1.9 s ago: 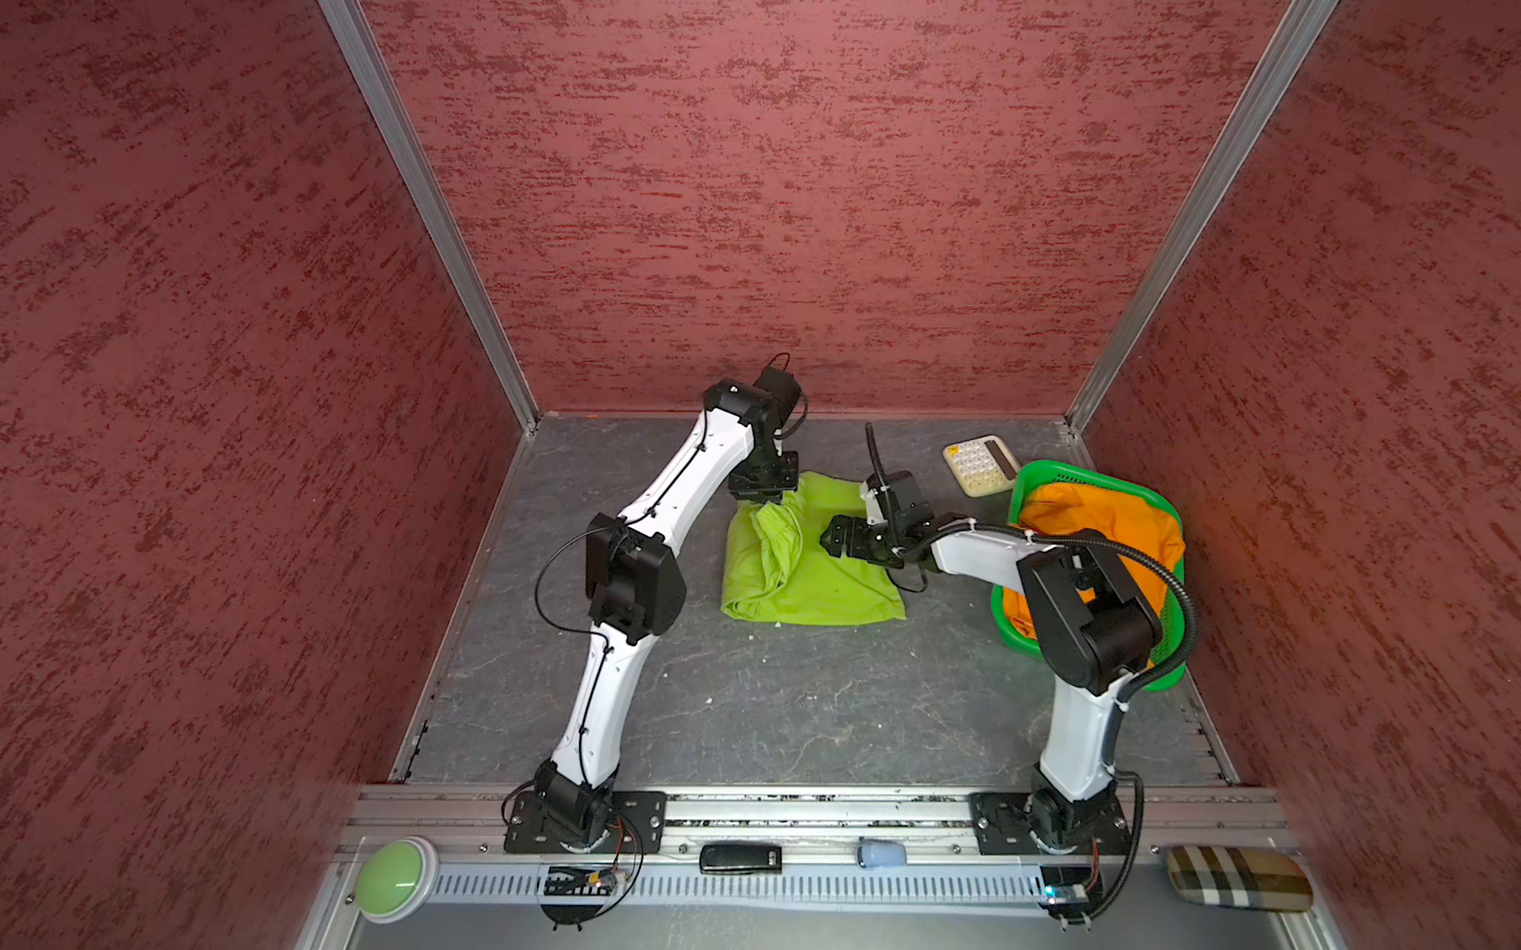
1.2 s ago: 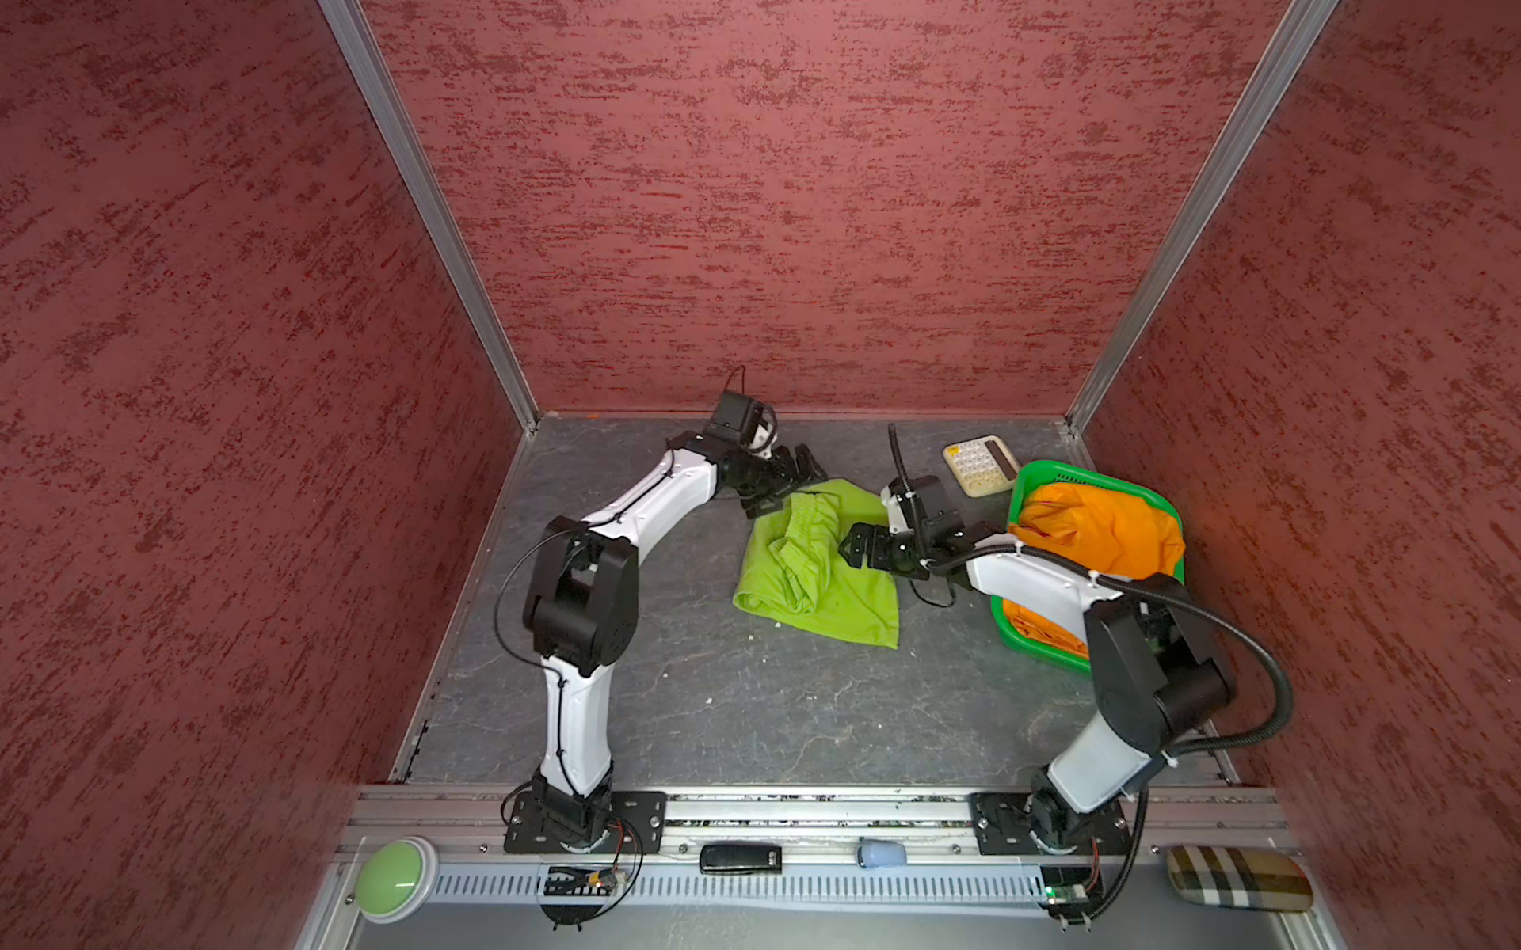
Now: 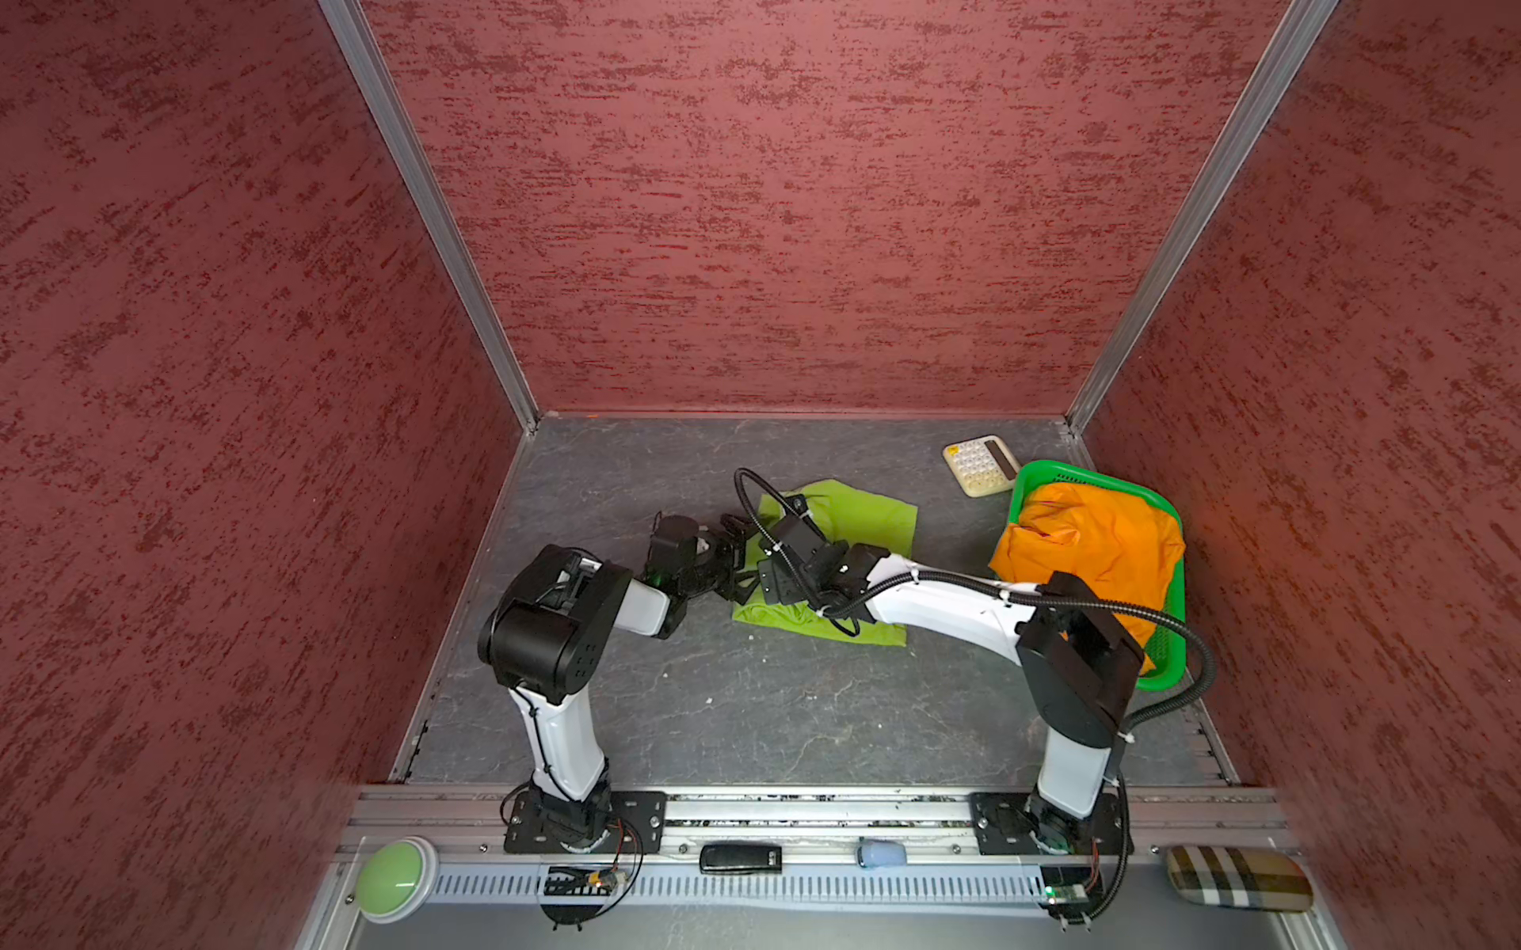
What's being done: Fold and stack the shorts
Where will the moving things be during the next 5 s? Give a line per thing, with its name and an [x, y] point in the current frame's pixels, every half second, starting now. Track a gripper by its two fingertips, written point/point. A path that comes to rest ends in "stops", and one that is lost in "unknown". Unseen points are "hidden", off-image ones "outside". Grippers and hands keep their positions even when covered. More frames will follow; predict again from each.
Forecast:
lime green shorts: [832, 563] [832, 563] [828, 559] [825, 556] [825, 556] [825, 556] [825, 556] [741, 537] [637, 509] [609, 496] [593, 494]
robot's left gripper: [764, 572]/[768, 523] [759, 574]/[762, 526] [757, 576]/[761, 529] [761, 572]/[769, 526] [753, 493]/[790, 463] [738, 565]/[782, 543] [750, 548]/[763, 544] [664, 521]/[666, 521] [543, 467]/[546, 468] [535, 471]/[537, 472] [501, 450]/[558, 447]
robot's right gripper: [773, 570]/[828, 557] [766, 580]/[821, 565] [808, 576]/[862, 563] [881, 556]/[941, 553] [862, 542]/[919, 545] [878, 551]/[933, 558] [878, 544]/[933, 552] [869, 544]/[922, 552] [834, 544]/[885, 546] [832, 539]/[882, 541] [891, 485]/[949, 496]

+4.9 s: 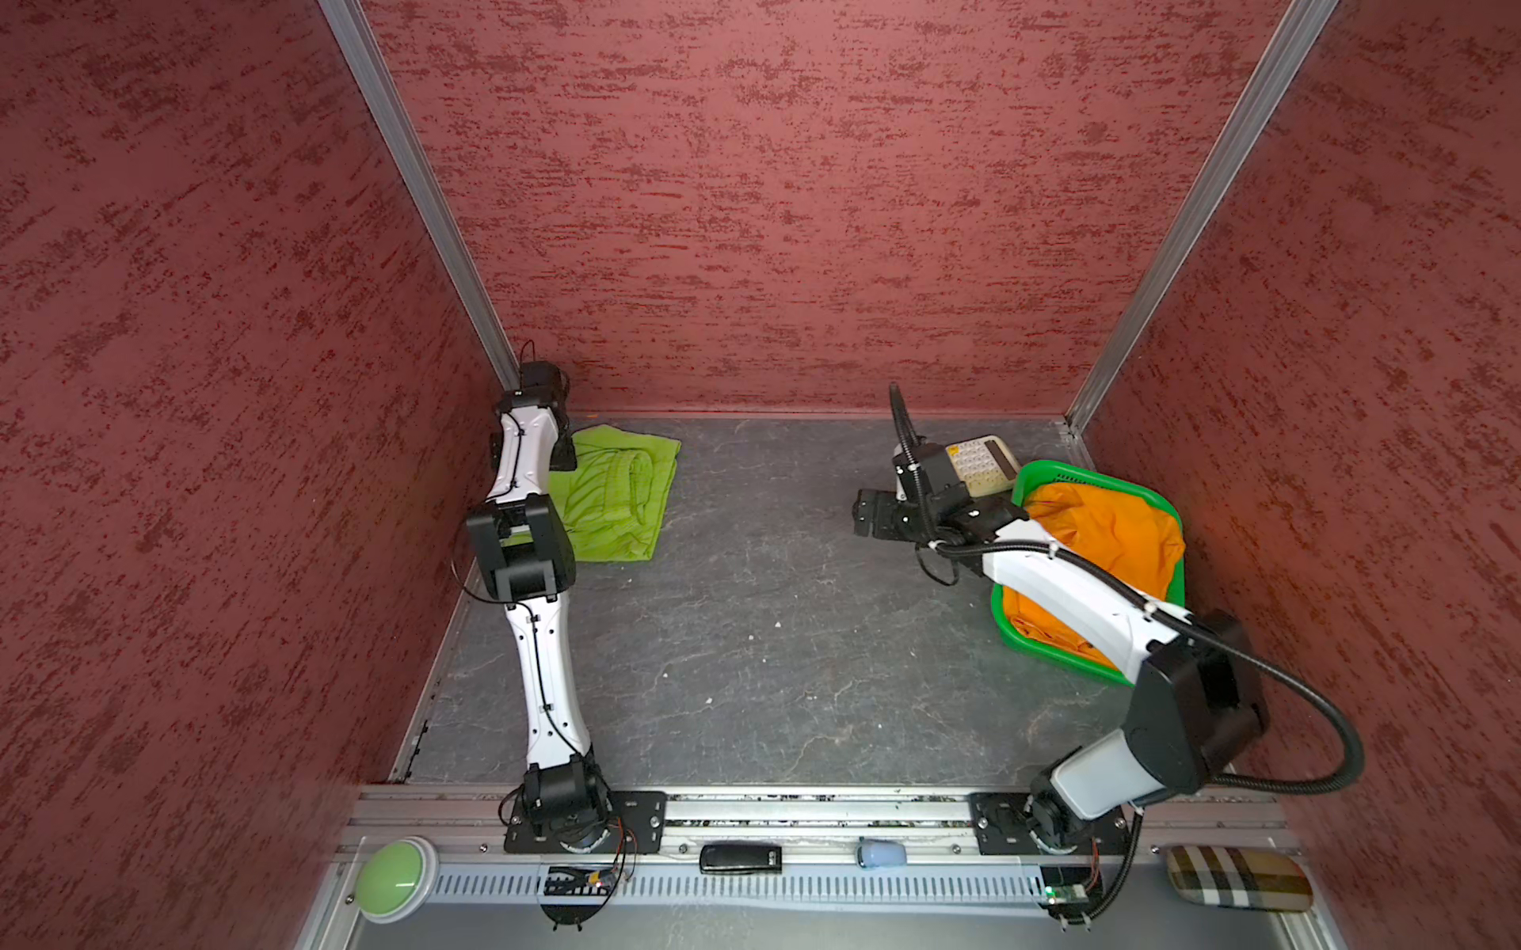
orange shorts: [1093, 565] [1086, 579] [1086, 575] [996, 505] [906, 517] [872, 558] [880, 563] [889, 565] [886, 563] [859, 557] [811, 541]
robot's left gripper: [500, 465]/[553, 464] [689, 356]/[750, 376] [894, 452]/[940, 500] [833, 454]/[889, 482] [674, 407]/[731, 393] [712, 501]/[758, 479] [799, 565]/[839, 528] [835, 586]/[854, 538] [826, 556]/[827, 554] [802, 496]/[803, 493] [744, 484]/[744, 481]
robot's right gripper: [859, 507]/[915, 513] [1022, 485]/[1082, 517] [1040, 539]/[1066, 555] [983, 414]/[984, 415] [945, 344]/[948, 345] [893, 476]/[947, 488] [884, 532]/[936, 546] [899, 529]/[950, 545] [895, 527]/[945, 542] [824, 542]/[873, 542] [858, 529]/[860, 529]

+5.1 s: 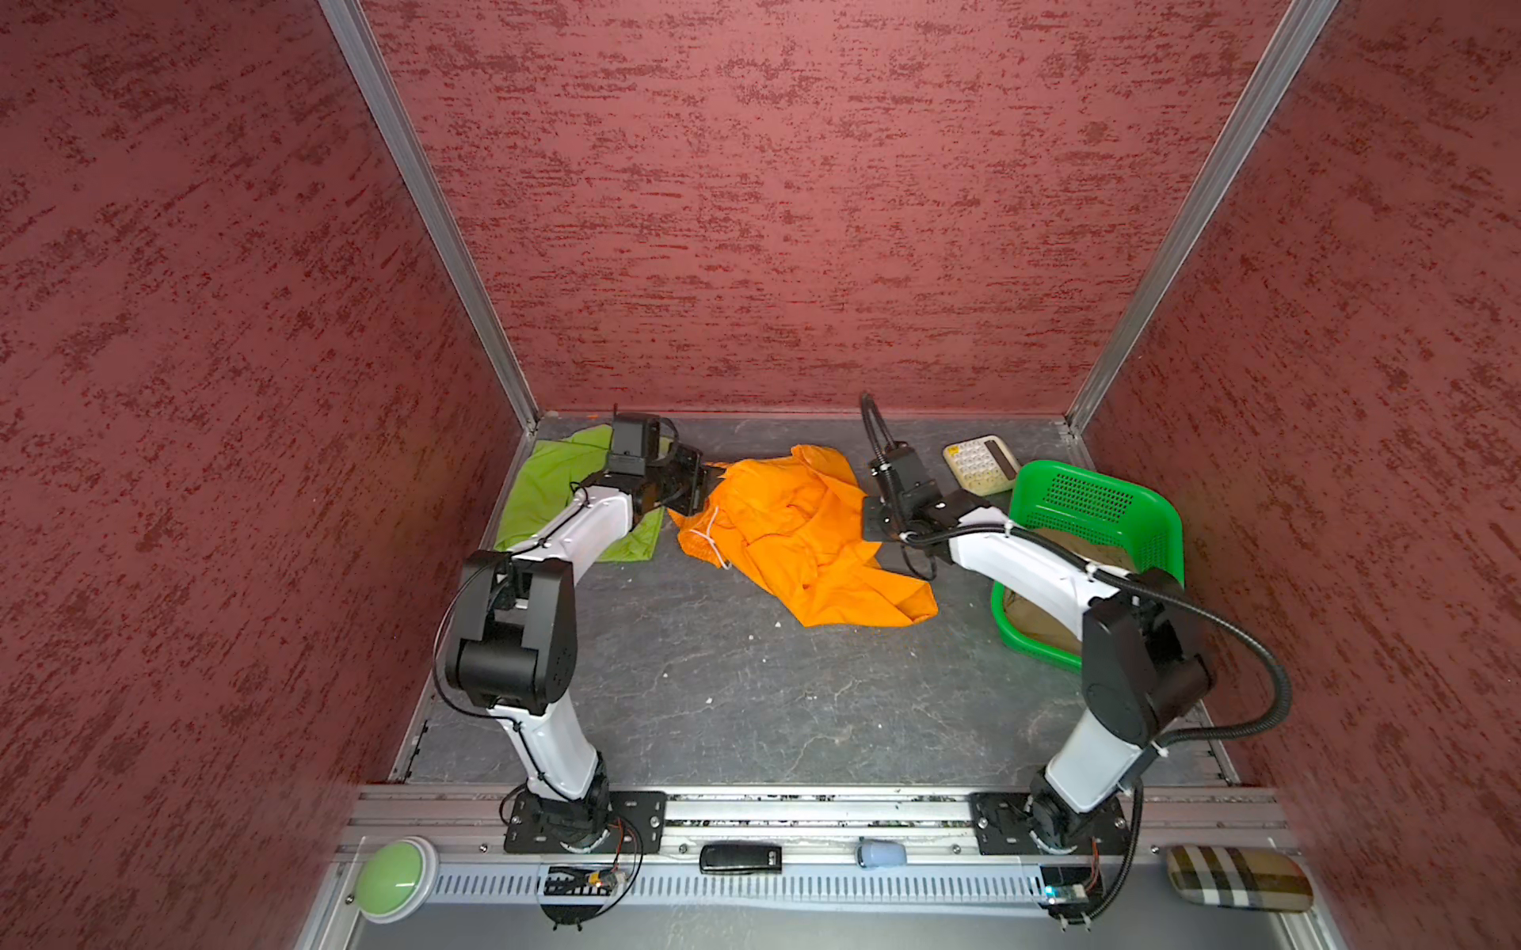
orange shorts: [801, 537] [801, 542] [801, 547] [800, 549] [793, 534] [783, 511] [787, 536] [787, 546] stops
robot's left gripper: [723, 473]/[724, 470] [678, 469]/[678, 466] [682, 503]/[683, 500] [676, 497]/[677, 494] [658, 489]/[659, 486] [647, 444]/[647, 441] [660, 525]/[661, 519] [669, 561]/[670, 507] [670, 580]/[666, 542] [656, 543]/[655, 540] [643, 522]/[643, 519]
robot's right gripper: [882, 515]/[883, 515] [934, 549]/[950, 551] [852, 478]/[905, 478] [809, 523]/[848, 517] [857, 495]/[858, 495] [927, 426]/[928, 426] [924, 559]/[925, 559] [910, 569]/[911, 569] [912, 559]/[912, 559] [926, 565]/[927, 565] [916, 583]/[954, 587]

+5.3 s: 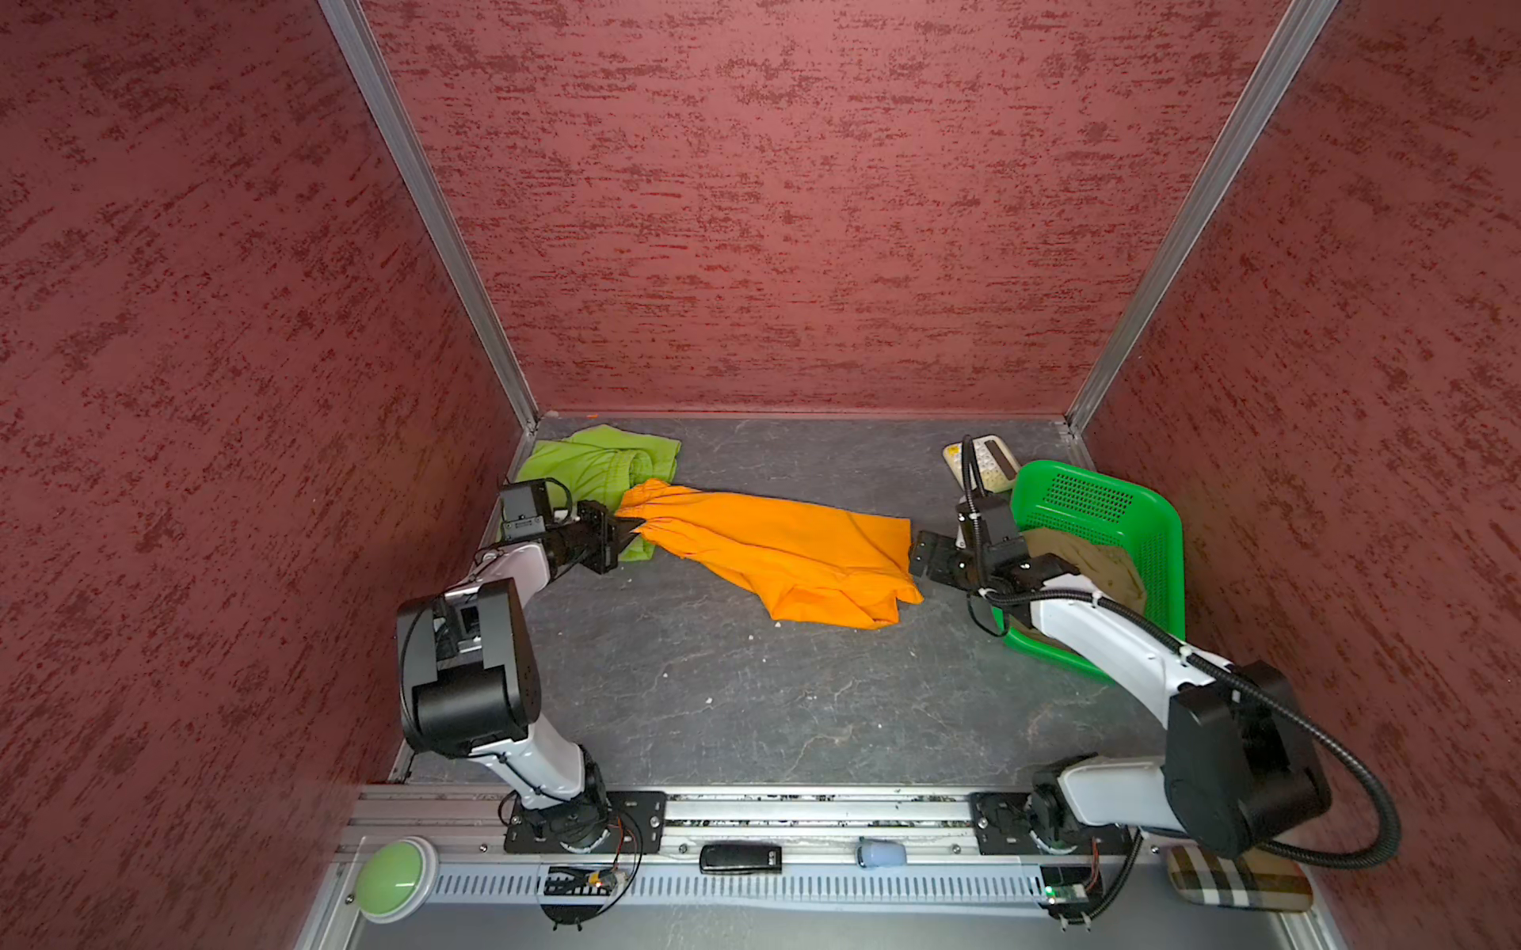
orange shorts: [784, 549] [781, 549] [780, 513] [771, 518] [768, 537] [770, 537] [772, 534] [769, 454] [798, 354] [811, 397] [782, 540]
robot's left gripper: [643, 525]/[643, 522] [639, 525]/[639, 522] [635, 485]/[635, 482] [634, 480]/[634, 477] [651, 553]/[651, 550] [657, 554]/[657, 551] [655, 547]/[655, 544] [628, 410]/[627, 407] [593, 238]/[593, 235] [592, 282]/[591, 278] [663, 472]/[664, 469]
robot's right gripper: [907, 552]/[960, 568] [885, 580]/[908, 593] [900, 490]/[901, 491] [908, 533]/[917, 534] [895, 559]/[938, 586] [890, 577]/[911, 622] [898, 587]/[899, 588] [934, 383]/[935, 384] [1088, 255]/[1089, 256] [1061, 196]/[1062, 196] [926, 379]/[927, 380]

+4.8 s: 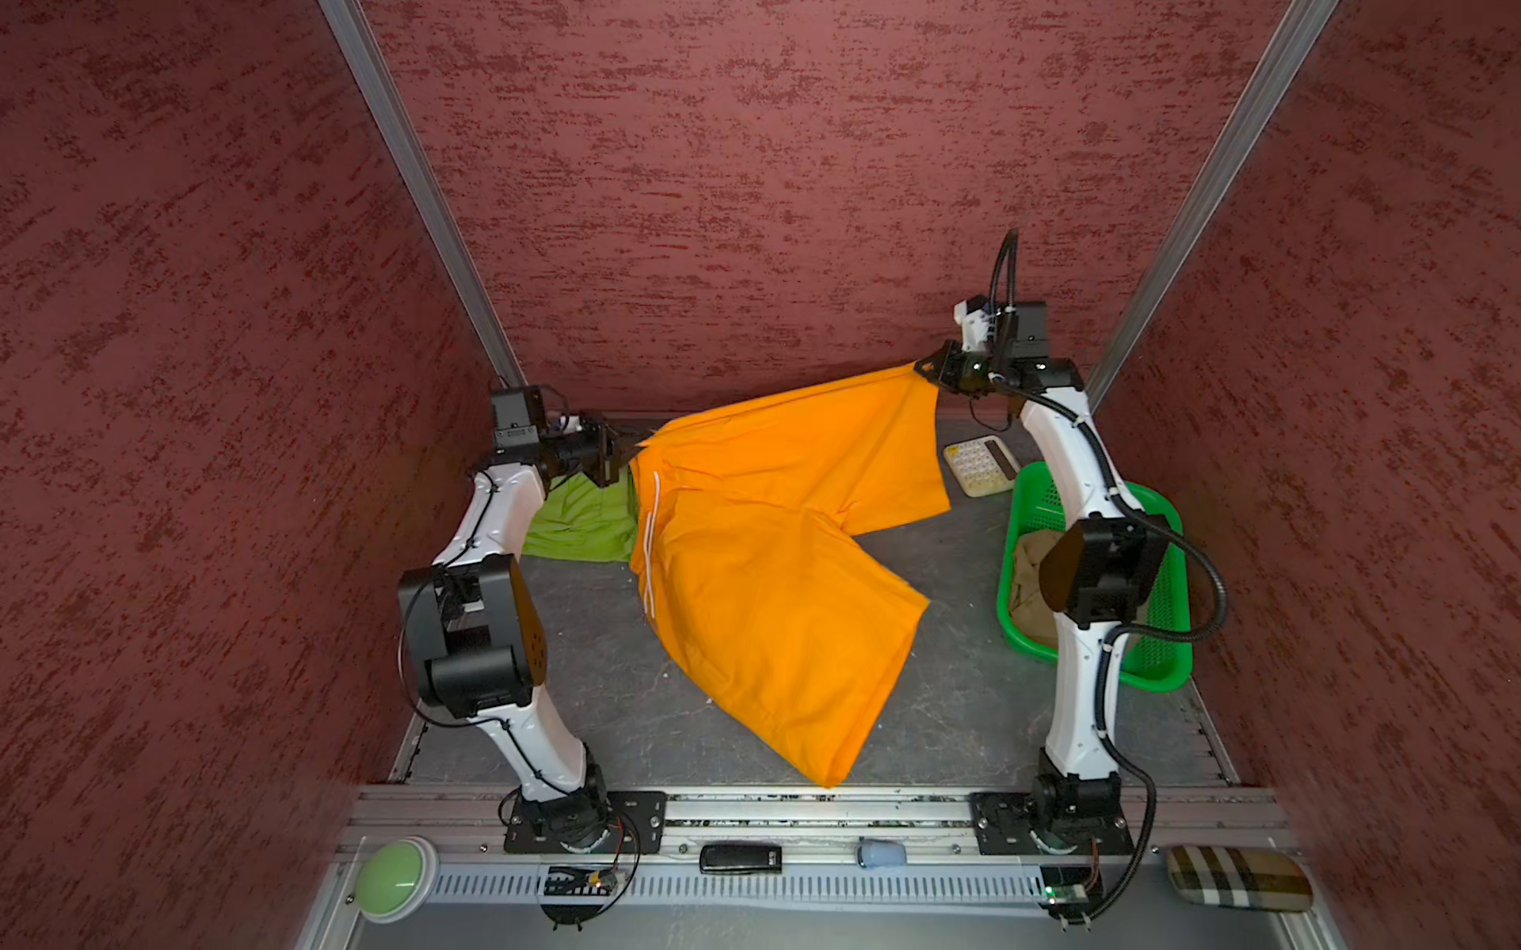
orange shorts: [780, 546] [803, 516] [808, 541] [810, 539] [811, 521] [803, 537] [805, 528] [810, 527] [815, 530] [816, 531] [821, 544]
robot's left gripper: [647, 439]/[647, 436] [670, 439]/[670, 437] [660, 515]/[661, 512] [672, 563]/[673, 560] [673, 521]/[674, 519] [673, 570]/[674, 567] [678, 571]/[681, 566] [680, 580]/[688, 562] [618, 557]/[653, 522] [727, 546]/[768, 518] [714, 591]/[757, 563]
robot's right gripper: [930, 363]/[930, 363] [946, 364]/[947, 365] [920, 564]/[921, 565] [916, 584]/[917, 585] [938, 498]/[939, 498] [930, 598]/[931, 598] [936, 546]/[936, 546] [935, 577]/[956, 580] [924, 506]/[980, 516] [864, 493]/[906, 508] [871, 528]/[914, 542]

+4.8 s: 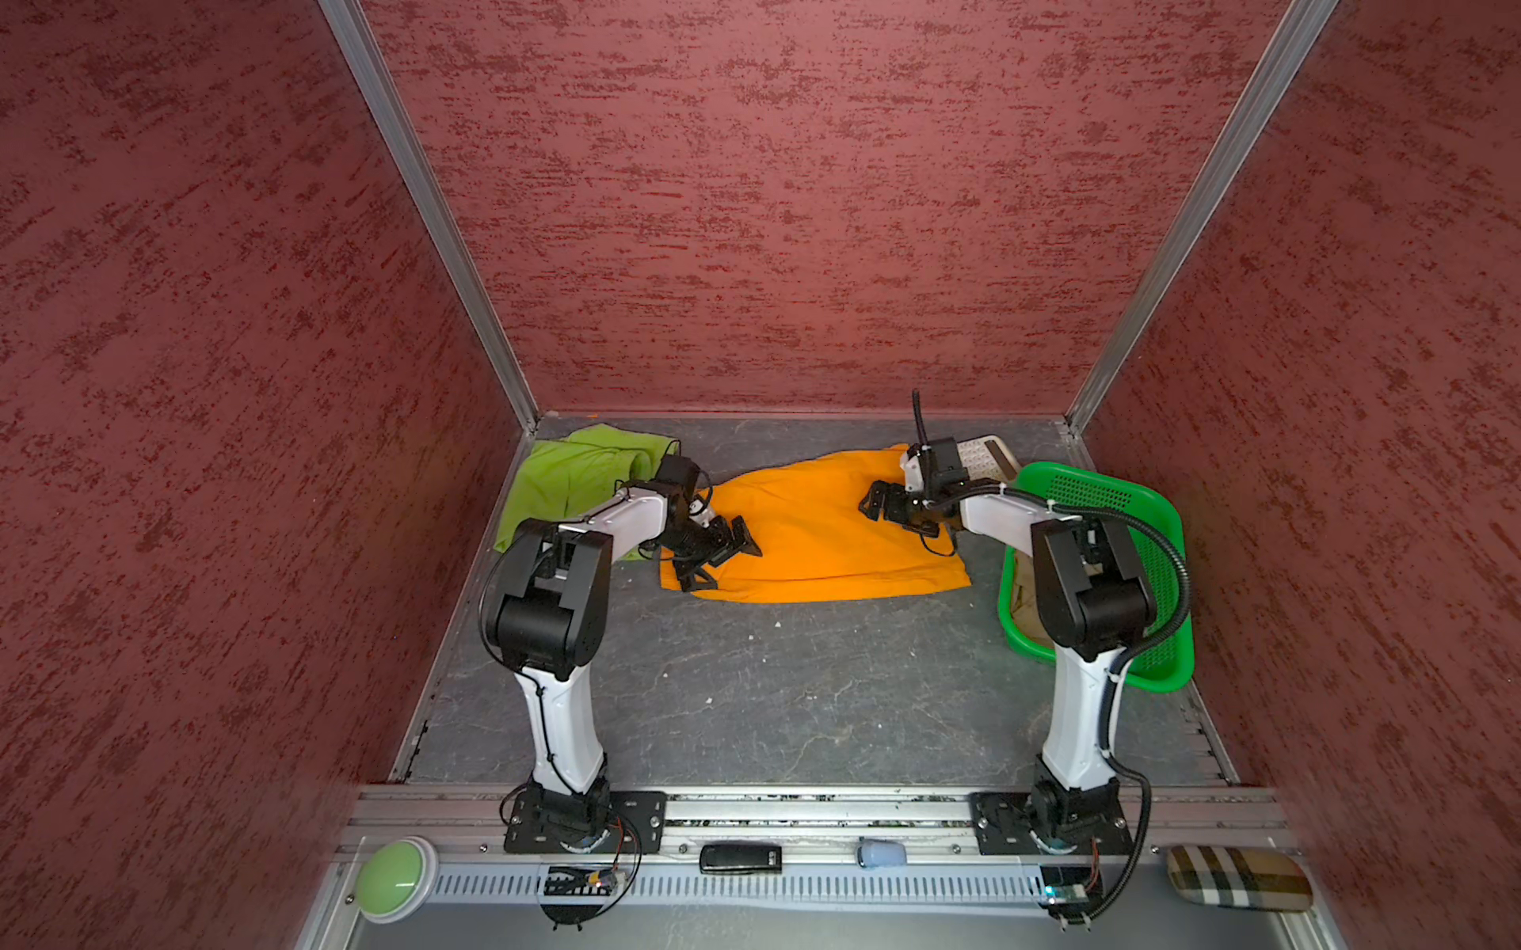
orange shorts: [818, 532] [825, 562] [827, 568] [829, 568] [830, 568] [812, 567] [799, 565] [791, 574] [787, 581] [787, 563] [789, 560]
robot's left gripper: [718, 585]/[760, 556] [673, 572]/[726, 555] [650, 564]/[700, 547] [668, 561]/[716, 547] [697, 561]/[700, 560] [676, 540]/[680, 540] [661, 522]/[666, 524] [650, 523]/[654, 524] [660, 540]/[665, 540] stops
robot's right gripper: [863, 507]/[905, 521] [872, 559]/[916, 572] [878, 533]/[926, 545] [893, 537]/[941, 550] [895, 536]/[941, 550] [900, 541]/[948, 555] [882, 569]/[931, 580] [851, 560]/[902, 567] [743, 504]/[779, 522] [728, 472]/[758, 495] [749, 443]/[779, 466]

